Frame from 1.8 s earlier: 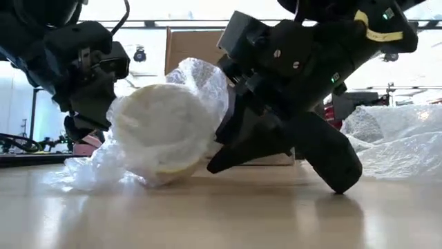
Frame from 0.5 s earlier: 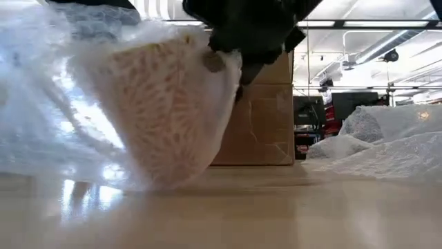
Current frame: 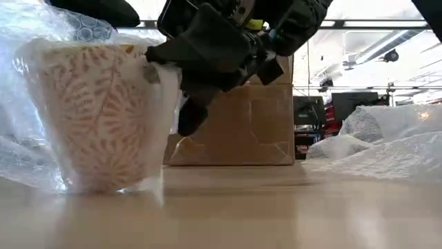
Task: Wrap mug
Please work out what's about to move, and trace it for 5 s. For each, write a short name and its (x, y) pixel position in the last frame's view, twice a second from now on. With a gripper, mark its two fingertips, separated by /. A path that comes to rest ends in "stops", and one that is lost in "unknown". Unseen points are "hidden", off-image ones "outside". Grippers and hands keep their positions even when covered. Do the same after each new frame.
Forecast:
white mug with red leaf pattern: (105, 116) (93, 121) (92, 123) (93, 123) (91, 123) (92, 121) (100, 122) (99, 121) (93, 118) (94, 120) (96, 121)
clear bubble wrap sheet: (83, 102) (76, 108) (76, 109) (76, 109) (76, 115) (80, 117) (87, 116) (84, 116) (79, 113) stops
left gripper: (69, 24)/(76, 29) (78, 32)/(102, 46) (81, 33)/(111, 50) (97, 49)/(108, 43) (92, 76)/(102, 70) (87, 84)/(97, 81) (103, 81)/(113, 77) (99, 82)/(108, 79) (104, 68)/(116, 63) (106, 61)/(121, 54) (110, 63)/(124, 55)
right gripper: (146, 54)/(182, 133) (150, 66)/(160, 110) (194, 90)/(216, 106) (221, 68)/(246, 68) (223, 55)/(248, 54) (188, 82)/(209, 56) (171, 88)/(183, 75) (143, 63)/(155, 59) (128, 51)/(139, 47) (133, 57)/(142, 50) (139, 63)/(148, 54)

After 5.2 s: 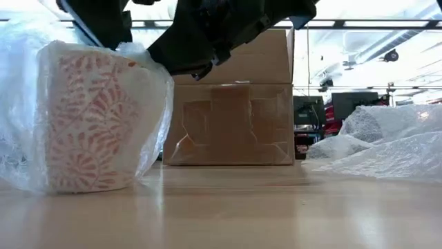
white mug with red leaf pattern: (97, 121) (93, 121) (89, 121) (88, 121) (88, 121) (87, 121) (87, 121) (90, 121) stops
clear bubble wrap sheet: (79, 110) (77, 111) (75, 112) (75, 112) (75, 113) (75, 113) (75, 113) (75, 113) (77, 115) (77, 118) (78, 119)
left gripper: (114, 64)/(126, 57) (109, 58)/(124, 53) (103, 53)/(123, 49) (104, 65)/(121, 59) (98, 74)/(110, 71) (96, 77)/(106, 74) (79, 56)/(95, 53) (64, 53)/(86, 51) (67, 66)/(91, 64) (72, 73)/(92, 70) (76, 80)/(91, 76)
right gripper: (139, 64)/(148, 54) (134, 62)/(143, 54) (129, 60)/(137, 54) (128, 59)/(136, 54) (127, 60)/(136, 54) (127, 64)/(135, 55) (129, 65)/(137, 55) (130, 64)/(138, 54) (132, 65)/(139, 54) (130, 65)/(138, 55) (124, 60)/(132, 51)

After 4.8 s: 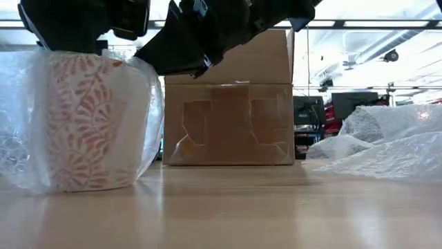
white mug with red leaf pattern: (93, 121) (91, 121) (90, 120) (92, 119) (96, 117) (84, 121) (84, 121) (86, 117) (109, 57) hidden hidden
clear bubble wrap sheet: (77, 119) (80, 119) (80, 118) (80, 115) (82, 111) (80, 117) (80, 117) (81, 113) (90, 55) hidden hidden
left gripper: (76, 77)/(91, 73) (77, 80)/(93, 76) (83, 70)/(100, 65) (91, 62)/(109, 57) (94, 53)/(112, 49) (79, 2)/(107, 14) (77, 32)/(111, 20) (46, 88)/(119, 53) (94, 42)/(140, 22) (131, 53)/(169, 38) (169, 63)/(198, 54)
right gripper: (128, 64)/(136, 55) (118, 55)/(126, 47) (115, 53)/(123, 45) (124, 57)/(131, 47) (141, 56)/(151, 46) (210, 19)/(239, 21) (284, 92)/(264, 29) (281, 102)/(267, 35) (275, 101)/(264, 36) (282, 120)/(273, 52) (290, 139)/(281, 69)

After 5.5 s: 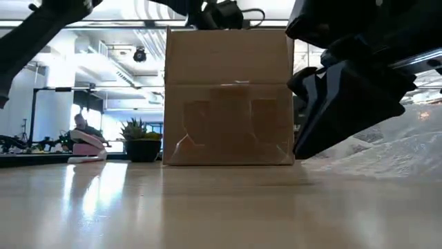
left gripper: (204, 73)/(224, 69) (202, 53)/(221, 50) outside outside (123, 11)/(131, 9) (128, 15)/(135, 13) (132, 19)/(138, 17) (131, 21)/(137, 19) (129, 22)/(135, 21) stops
right gripper: (297, 156)/(289, 84) (295, 154)/(286, 82) (289, 146)/(283, 77) (260, 104)/(267, 56) (235, 66)/(252, 38) outside outside outside (353, 37)/(325, 3) (377, 55)/(348, 14) (383, 99)/(360, 47)

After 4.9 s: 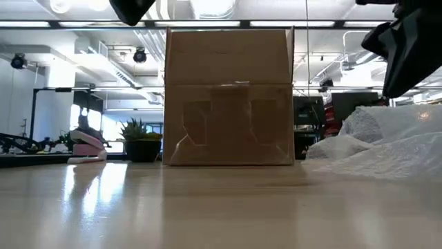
clear bubble wrap sheet: (388, 144) (388, 144) (386, 146) (358, 131) (251, 122) (197, 129) stops
left gripper: (129, 25)/(135, 24) (129, 25)/(135, 24) (129, 25)/(135, 24) (129, 24)/(135, 23) (136, 35)/(143, 29) (184, 62)/(175, 59) (205, 78)/(188, 78) (193, 84)/(178, 82) (199, 95)/(185, 92) (202, 90)/(186, 87) (178, 62)/(168, 58)
right gripper: (387, 96)/(363, 44) (366, 108)/(348, 57) (355, 138)/(344, 101) (309, 164)/(308, 150) (247, 114)/(246, 84) (281, 124)/(262, 68) (306, 149)/(280, 85) (298, 149)/(278, 86) (287, 146)/(270, 82) (283, 146)/(264, 83) (285, 136)/(263, 80)

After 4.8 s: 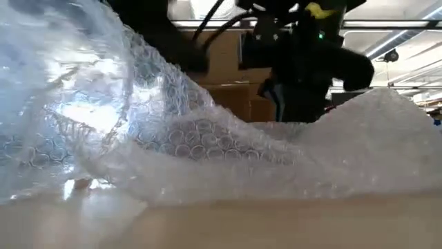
clear bubble wrap sheet: (198, 127) (198, 127) (204, 121) (213, 112) (221, 104) (214, 114) (211, 114) (217, 108) (222, 108) (222, 113) (220, 118)
left gripper: (204, 71)/(183, 71) (140, 49)/(146, 39) (103, 58)/(114, 47) (72, 74)/(85, 65) (41, 90)/(55, 83) (14, 69)/(31, 62) (31, 59)/(48, 55) (94, 122)/(108, 115) (78, 122)/(92, 116) (86, 113)/(93, 109) (121, 101)/(115, 102)
right gripper: (289, 152)/(261, 91) (279, 113)/(266, 64) (275, 94)/(265, 55) (272, 80)/(264, 52) (269, 66)/(262, 48) (238, 66)/(231, 48) (231, 107)/(224, 83) (332, 111)/(321, 100) (410, 61)/(402, 50) (408, 35)/(402, 20) (363, 23)/(358, 8)

